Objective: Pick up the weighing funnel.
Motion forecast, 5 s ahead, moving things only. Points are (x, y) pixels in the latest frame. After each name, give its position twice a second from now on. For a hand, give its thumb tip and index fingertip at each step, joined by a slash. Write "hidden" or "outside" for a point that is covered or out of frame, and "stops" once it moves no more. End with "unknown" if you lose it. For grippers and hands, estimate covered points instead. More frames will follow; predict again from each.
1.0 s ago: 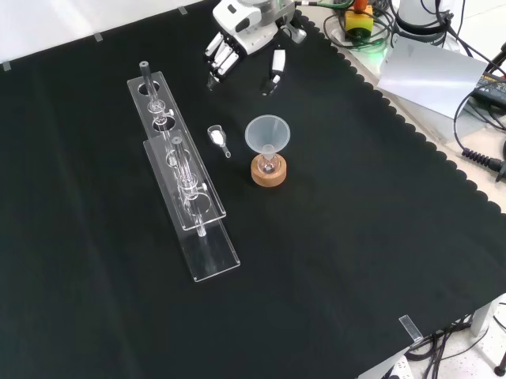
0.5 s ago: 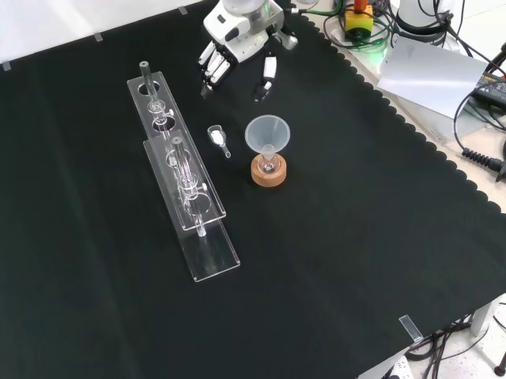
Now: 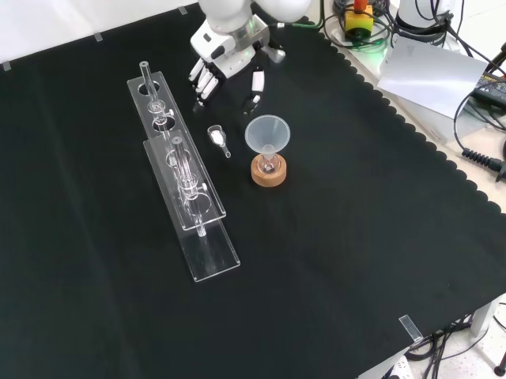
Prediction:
white five-fingered robot hand: (246, 113)/(196, 111) (239, 122)/(191, 122) (238, 129)/(193, 132) (240, 132)/(198, 137) (240, 133)/(199, 137) (240, 134)/(200, 138) (238, 136)/(201, 140) (237, 138)/(201, 141) (237, 140)/(201, 143) (236, 139)/(203, 142) (235, 138)/(205, 140)

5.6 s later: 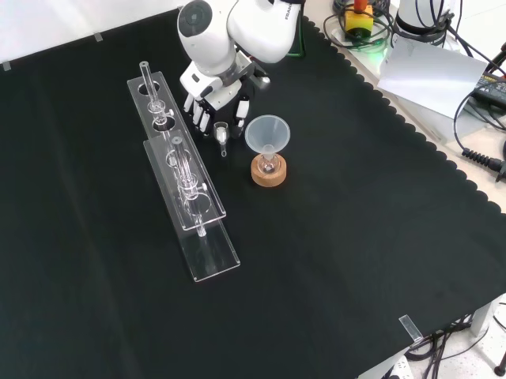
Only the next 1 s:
clear glass weighing funnel: (221, 137) (219, 120) (217, 107)
white five-fingered robot hand: (234, 137)/(208, 138) (234, 120)/(206, 121) (233, 107)/(204, 107)

